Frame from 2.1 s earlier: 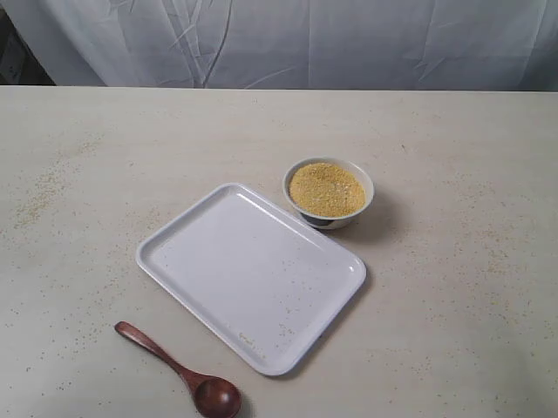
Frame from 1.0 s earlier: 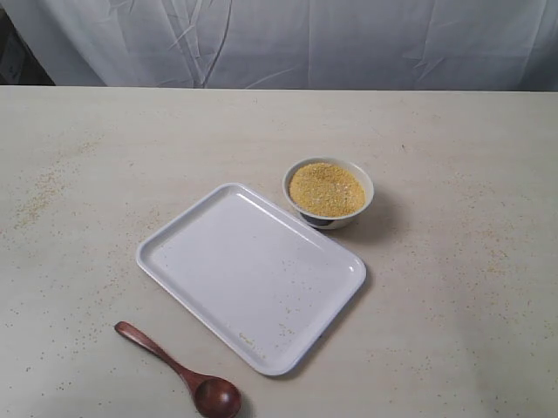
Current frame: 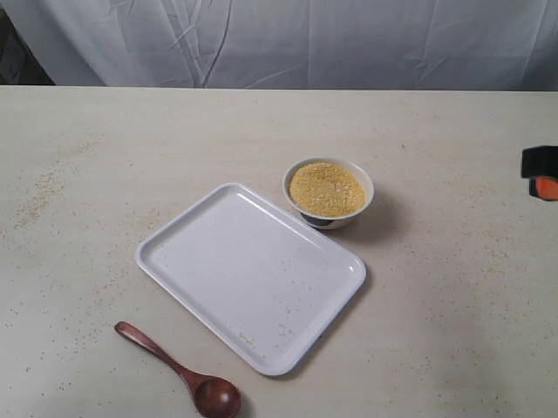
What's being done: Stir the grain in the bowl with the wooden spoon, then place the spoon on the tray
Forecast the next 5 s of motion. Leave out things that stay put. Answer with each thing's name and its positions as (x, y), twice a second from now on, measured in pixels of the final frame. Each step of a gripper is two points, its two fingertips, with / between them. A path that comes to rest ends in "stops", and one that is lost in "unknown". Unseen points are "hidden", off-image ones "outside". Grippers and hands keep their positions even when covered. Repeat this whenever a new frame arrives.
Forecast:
dark wooden spoon: (187, 374) (187, 374) (187, 374) (187, 374) (200, 343) (262, 218) (340, 173) (339, 182) stops
robot's right gripper: (537, 183)/(537, 183) (361, 199)/(361, 199) (213, 355)/(213, 355) (134, 355)/(158, 326) (149, 352)/(158, 341) (254, 153)/(266, 150) (339, 145)/(349, 147) (335, 151)/(363, 157) (366, 102)/(378, 103) (422, 82)/(422, 82) (385, 77)/(385, 77)

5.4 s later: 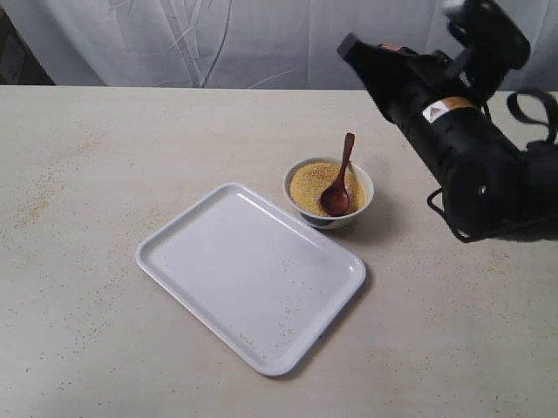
dark wooden spoon: (339, 181) (339, 181) (339, 181) (335, 178) (316, 162) (303, 155) (320, 158) (311, 142) (305, 145) (315, 168) (308, 130)
white rectangular tray: (252, 276) (252, 276) (252, 276) (252, 276) (252, 276) (248, 280) (248, 280) (246, 282) stops
robot's right gripper: (375, 54)/(375, 54) (371, 120)/(371, 121) (356, 128)/(370, 151) (336, 130)/(338, 136) (304, 63)/(306, 62) (271, 108)/(273, 107) (281, 119)/(283, 117) (268, 95)/(270, 93) (264, 124)/(266, 122) (270, 122)/(272, 119) (251, 84)/(253, 81)

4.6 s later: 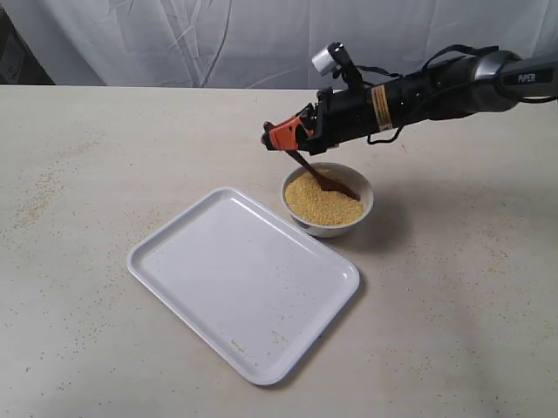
dark wooden spoon: (318, 173) (305, 119) (291, 159) (303, 98) (198, 243) (189, 278) (199, 267) stops
robot's right gripper: (265, 141)/(267, 139) (254, 75)/(256, 72) (241, 120)/(243, 118) (235, 49)/(237, 46) (102, 175)/(107, 175) (128, 240)/(133, 238) (135, 220)/(161, 212) (194, 72)/(194, 72) (459, 174)/(459, 174) outside outside

